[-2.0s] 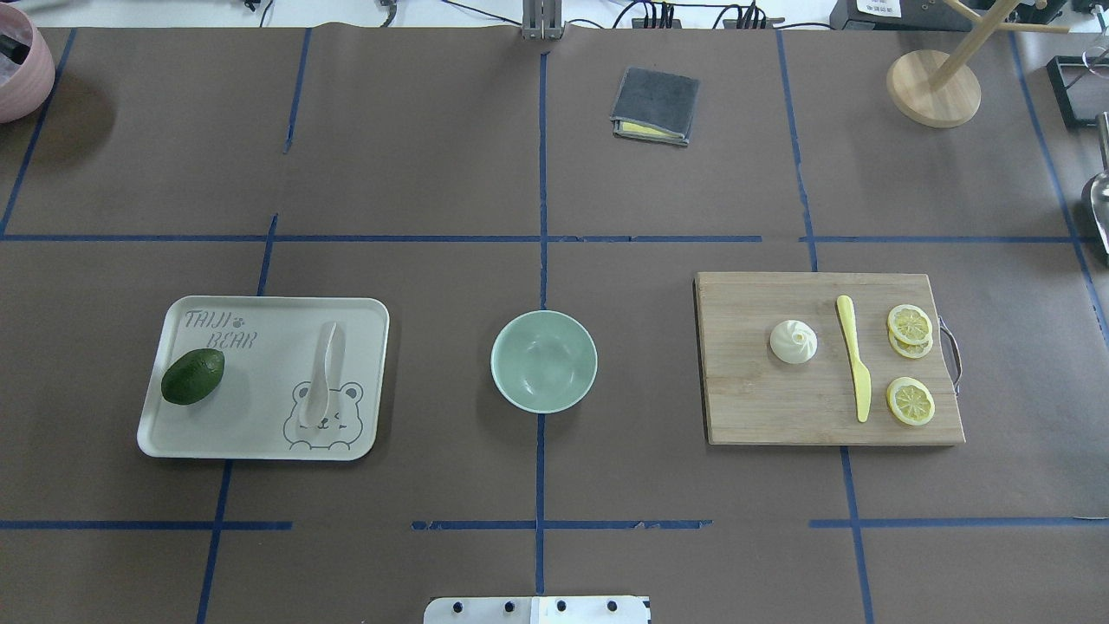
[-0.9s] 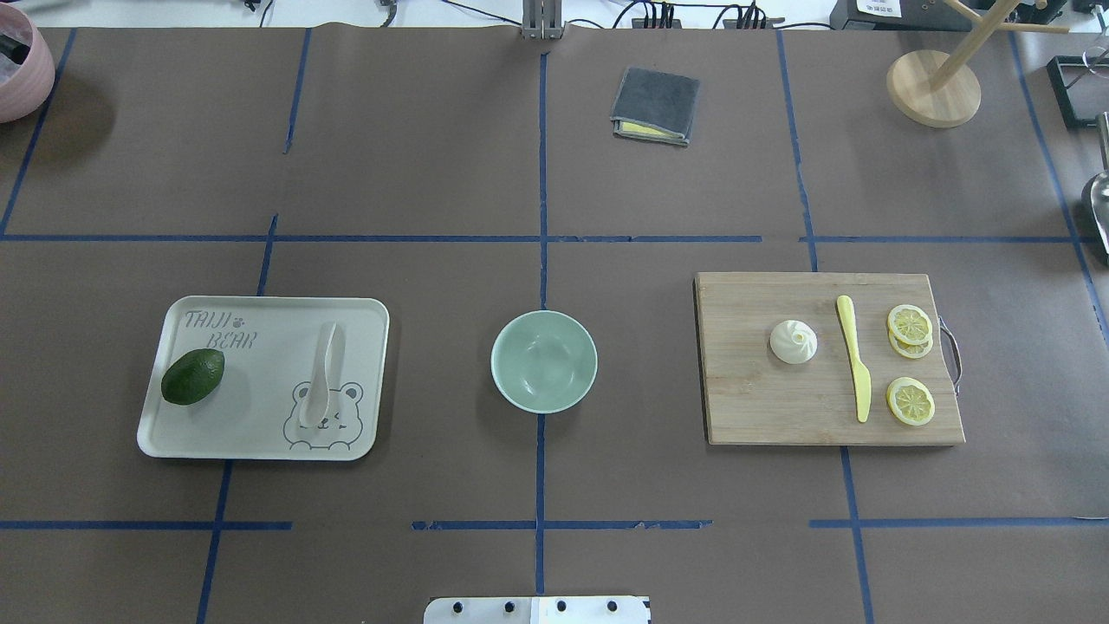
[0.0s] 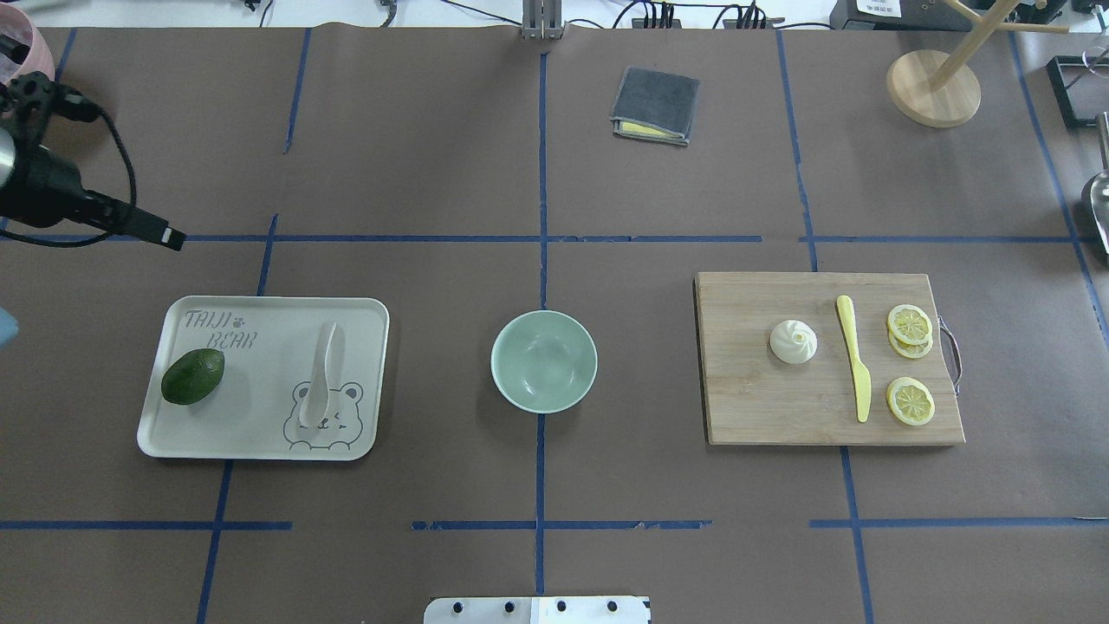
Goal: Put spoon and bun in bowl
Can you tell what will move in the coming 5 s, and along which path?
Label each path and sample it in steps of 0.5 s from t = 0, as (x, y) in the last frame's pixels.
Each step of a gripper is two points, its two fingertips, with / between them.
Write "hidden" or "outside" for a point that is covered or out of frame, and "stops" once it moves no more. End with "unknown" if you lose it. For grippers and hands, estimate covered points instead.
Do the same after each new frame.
white ceramic spoon: (321, 378) (321, 378) (321, 378) (321, 378) (328, 377) (346, 373) (428, 350) (535, 342) (539, 351) stops
robot's left gripper: (139, 233)/(192, 247) (285, 323)/(345, 320) (308, 349)/(362, 346) (308, 348)/(356, 348) (323, 351)/(337, 351) (353, 338)/(364, 338) (471, 296)/(483, 295) (524, 298)/(536, 295) (513, 299)/(531, 294) (429, 276)/(489, 270) (304, 216)/(366, 234)
robot's right gripper: outside outside outside outside outside outside outside outside outside (1052, 239)/(1104, 235) (887, 271)/(948, 269)

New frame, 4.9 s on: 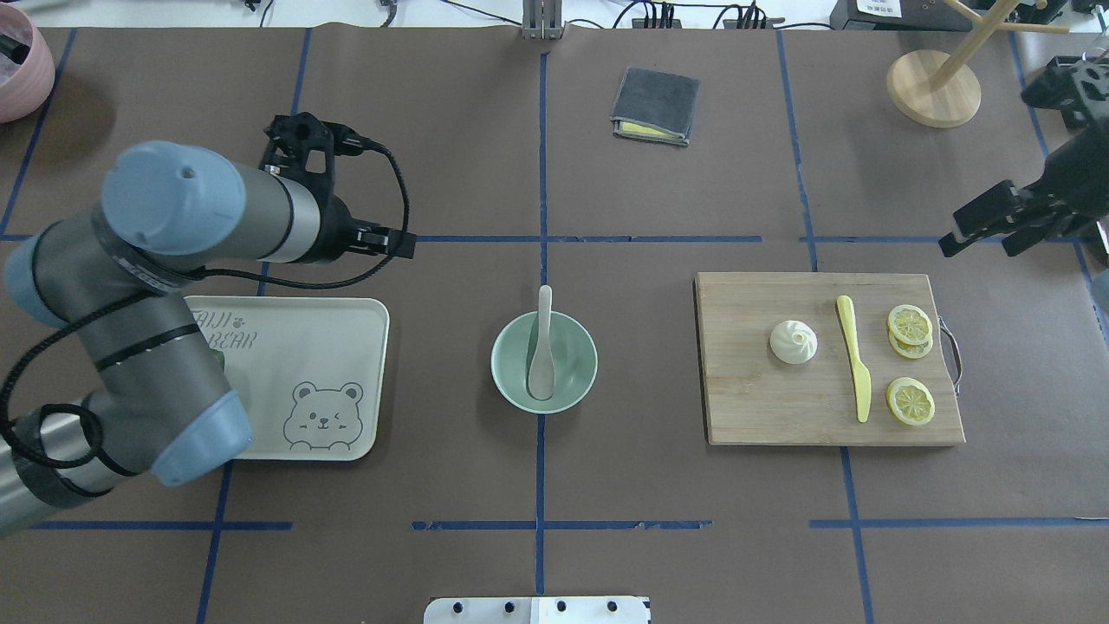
white steamed bun: (794, 341) (794, 341) (794, 341) (794, 341) (794, 341) (786, 339) (725, 325) (605, 345) (547, 362) (533, 378) (544, 388)
robot's left gripper: (342, 232)/(404, 244) (252, 200)/(315, 222) stops
robot's right gripper: (942, 252)/(1001, 251) (795, 326)/(857, 324) (774, 347)/(835, 343) (761, 349)/(820, 343) (763, 344)/(816, 338) (772, 340)/(796, 337) (710, 321)/(722, 321) (569, 338)/(585, 342) (530, 346)/(554, 353) (523, 346)/(559, 357) (552, 317)/(605, 334)

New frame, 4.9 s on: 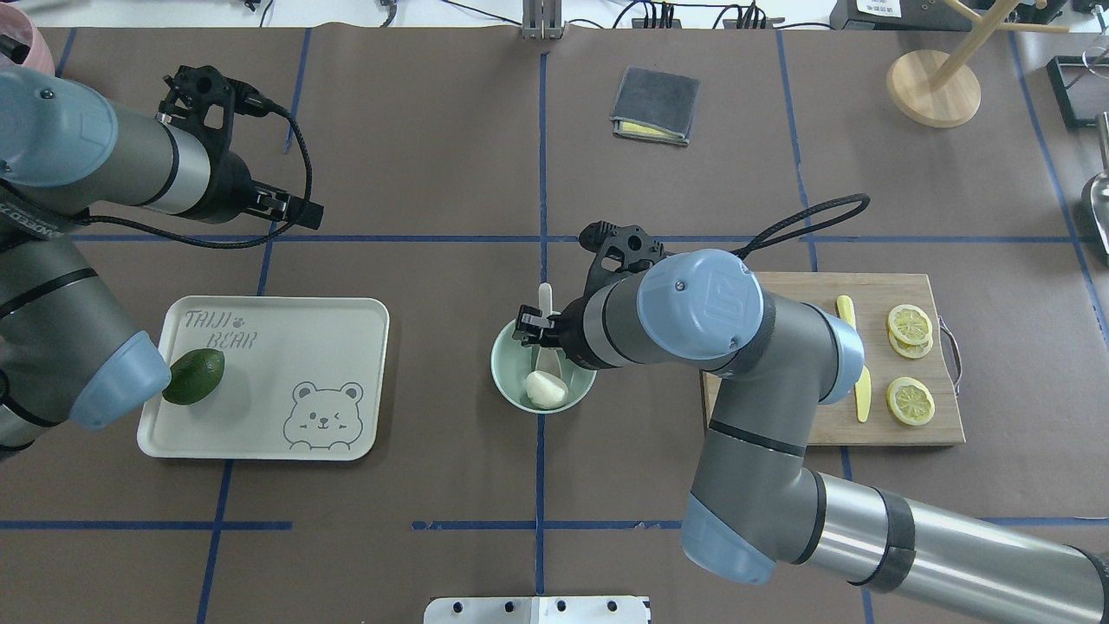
robot's left gripper: (250, 198)/(315, 218) (202, 198)/(265, 222) (47, 197)/(109, 215) outside outside outside outside outside outside stops
robot's right gripper: (531, 334)/(573, 346) (662, 284)/(725, 300) (851, 251)/(913, 255) (994, 223)/(1060, 217) (1107, 232)/outside outside outside outside outside stops

